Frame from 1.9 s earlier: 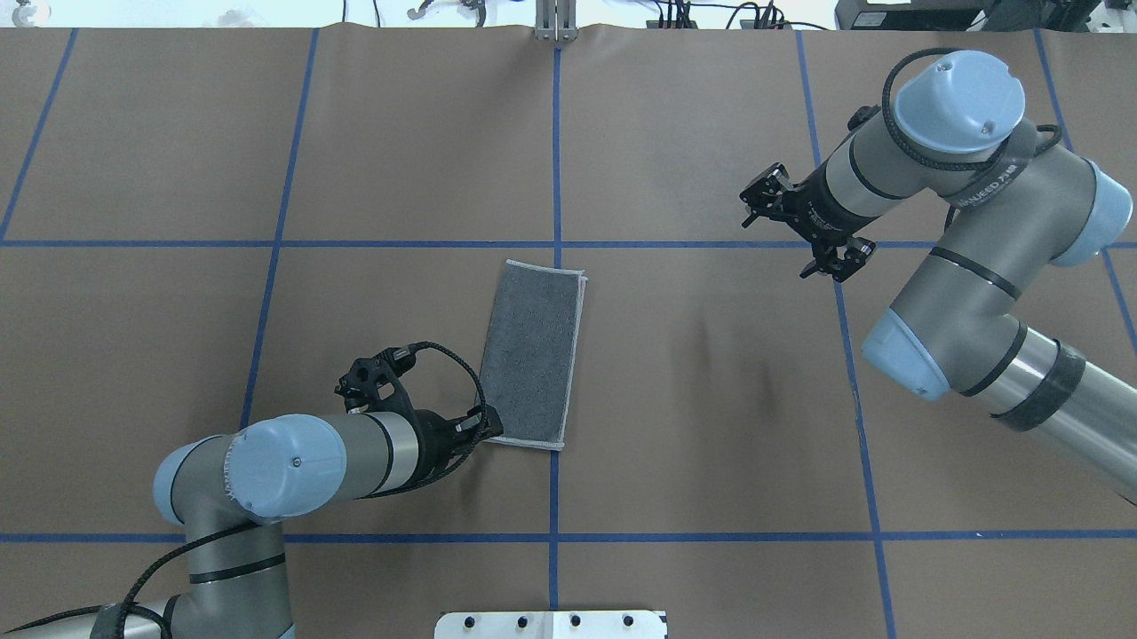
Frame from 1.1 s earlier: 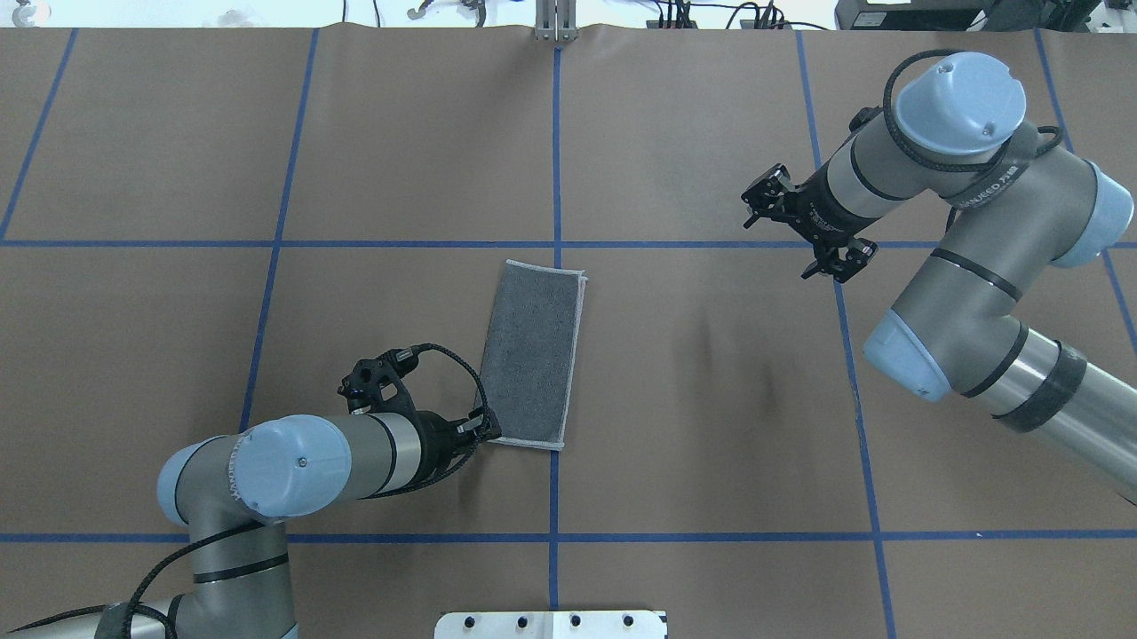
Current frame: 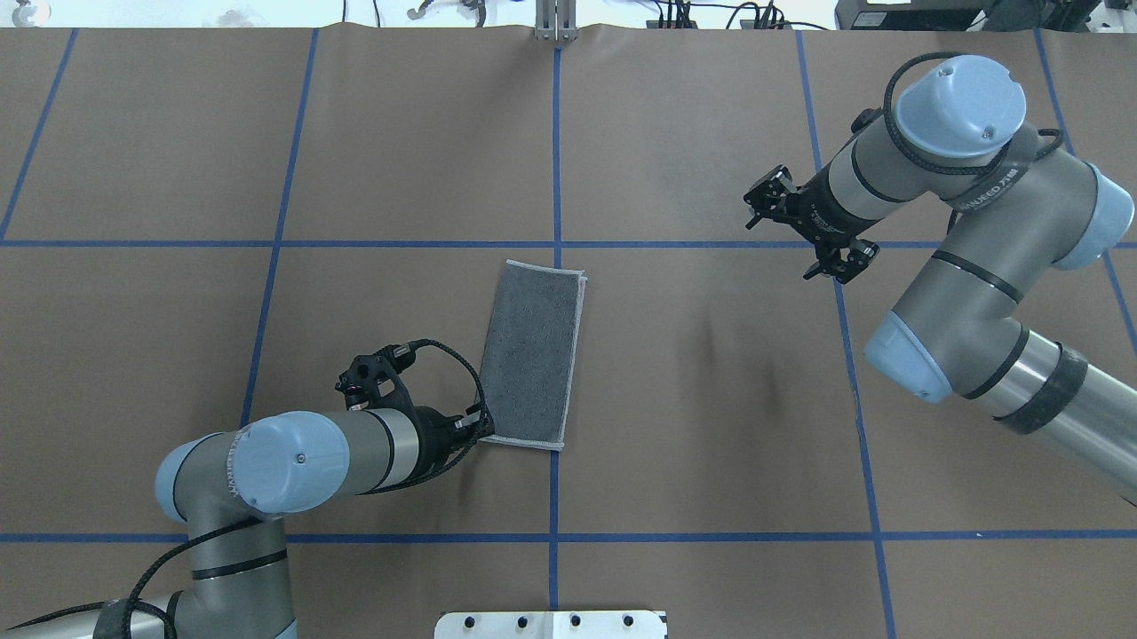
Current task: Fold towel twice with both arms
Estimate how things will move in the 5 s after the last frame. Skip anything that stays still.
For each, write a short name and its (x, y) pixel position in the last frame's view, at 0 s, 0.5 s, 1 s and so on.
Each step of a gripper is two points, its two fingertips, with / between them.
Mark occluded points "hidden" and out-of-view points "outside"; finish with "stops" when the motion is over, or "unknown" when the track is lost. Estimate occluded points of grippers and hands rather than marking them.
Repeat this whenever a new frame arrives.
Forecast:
gray towel with pink inner side: (535, 355) (534, 354) (533, 353) (536, 345) (547, 325) (546, 307) (545, 295) (544, 289) stops
robot's left gripper: (474, 436)/(490, 427) (482, 430)/(483, 429) (487, 425)/(488, 424) (502, 386)/(502, 386) (530, 328)/(530, 328) (547, 270)/(547, 269) (537, 243)/(538, 243) (539, 240)/(539, 239) (535, 234)/(538, 232) (518, 226)/(561, 191) (515, 223)/(565, 183)
robot's right gripper: (753, 227)/(806, 272) (753, 226)/(806, 271) (757, 227)/(810, 272) (771, 238)/(825, 281) (776, 242)/(830, 285) (779, 244)/(834, 287) (779, 244)/(833, 287) (779, 243)/(833, 285) (777, 242)/(832, 285) (775, 241)/(829, 284) (733, 253)/(787, 296)

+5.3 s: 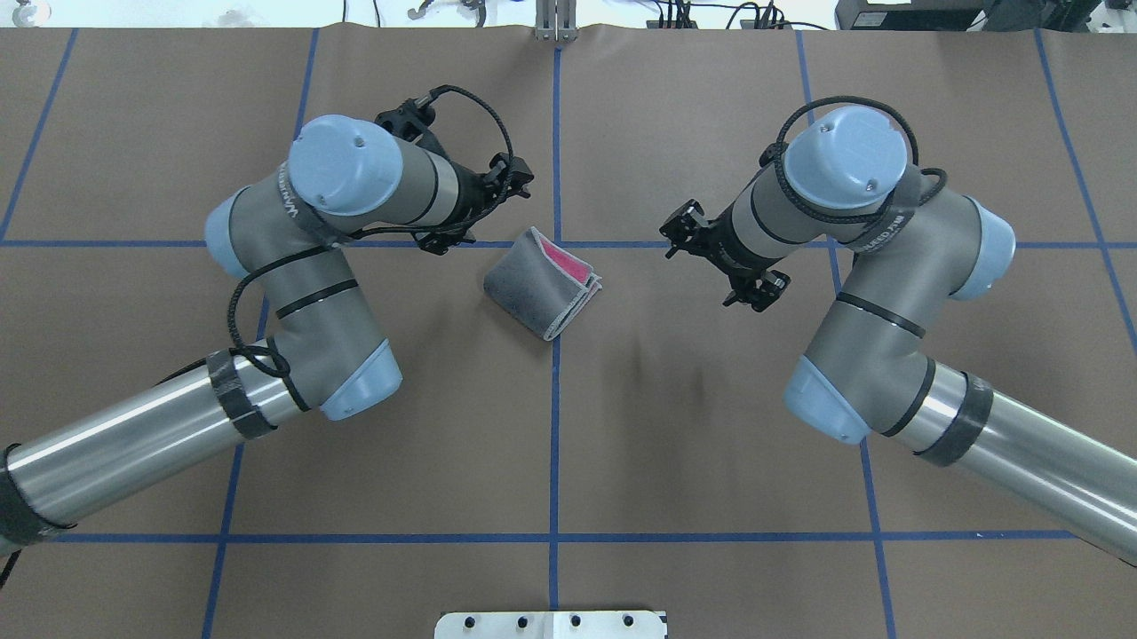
robot's left gripper: (469, 236)/(518, 196) (377, 275)/(428, 237) stops
robot's right gripper: (673, 255)/(726, 298) (582, 239)/(630, 284) (530, 248)/(576, 283) (543, 272)/(585, 286) (558, 280)/(591, 286) (563, 282)/(590, 286) (567, 281)/(591, 284) (568, 282)/(590, 285) (579, 284)/(579, 284) (577, 280)/(577, 280) (582, 256)/(583, 256)

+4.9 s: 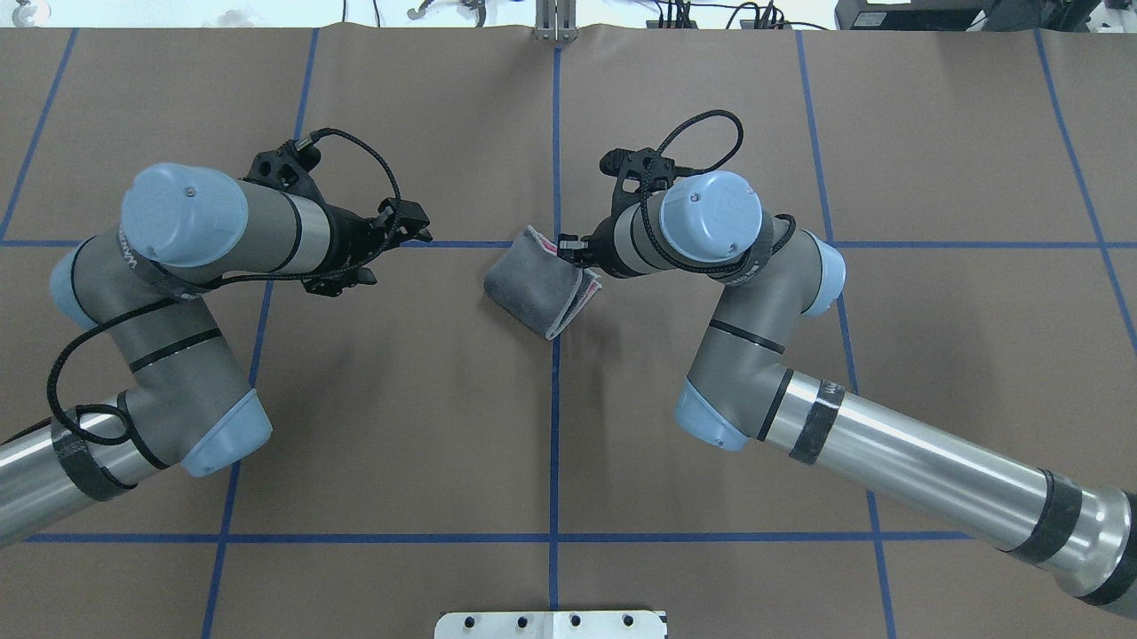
robot's left gripper: (373, 277)/(424, 238) (374, 279)/(425, 240) (376, 279)/(426, 241) (395, 272)/(445, 232) (423, 263)/(471, 218) (482, 262)/(524, 211) (509, 270)/(541, 220) (508, 272)/(535, 225) (520, 268)/(548, 222) (517, 274)/(547, 231) (513, 276)/(544, 235)
robot's right gripper: (580, 262)/(581, 262) (590, 253)/(590, 253) (595, 254)/(595, 254) (599, 258)/(600, 258) (596, 247)/(637, 252) (679, 224)/(735, 232) (748, 208)/(802, 220) (757, 209)/(811, 222) stops

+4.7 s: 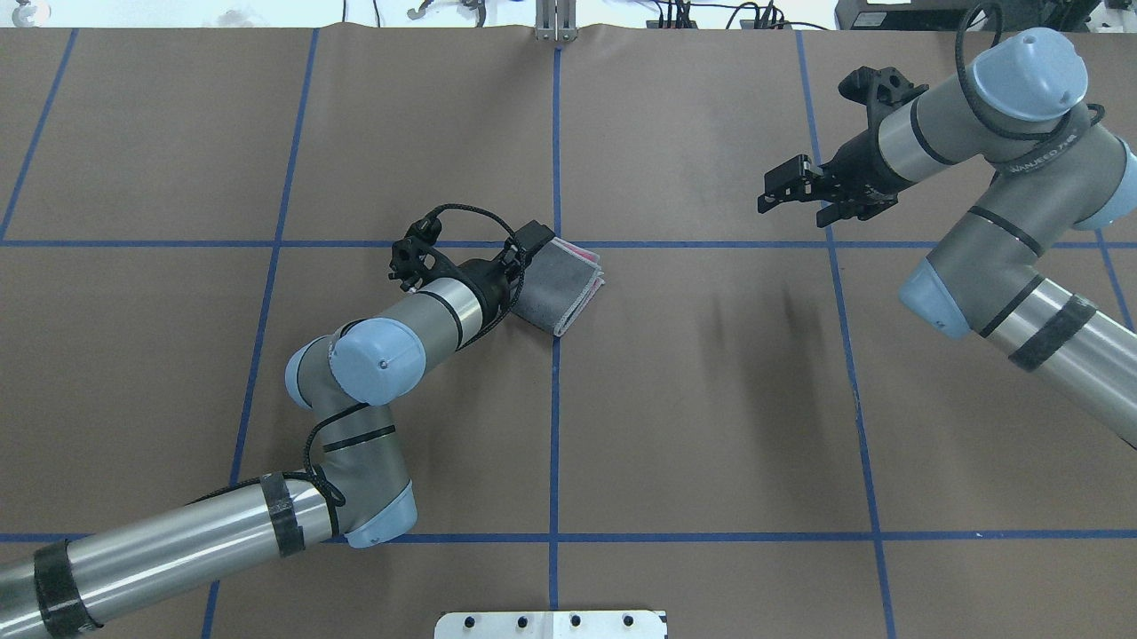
robot's left gripper: (515, 275)/(546, 233) (513, 278)/(544, 236) (514, 281)/(547, 240) (521, 280)/(555, 238) (524, 286)/(557, 245) (527, 299)/(560, 259) (521, 296)/(555, 254) (384, 311)/(422, 273) (141, 288)/(195, 270) outside/(28, 267) outside
robot's right gripper: (761, 207)/(815, 220) (762, 202)/(816, 215) (763, 199)/(818, 213) (765, 200)/(819, 214) (768, 202)/(822, 216) (768, 202)/(822, 216) (780, 197)/(834, 212) (868, 187)/(922, 201) (1007, 185)/(1064, 184) (1102, 190)/outside (1133, 192)/outside

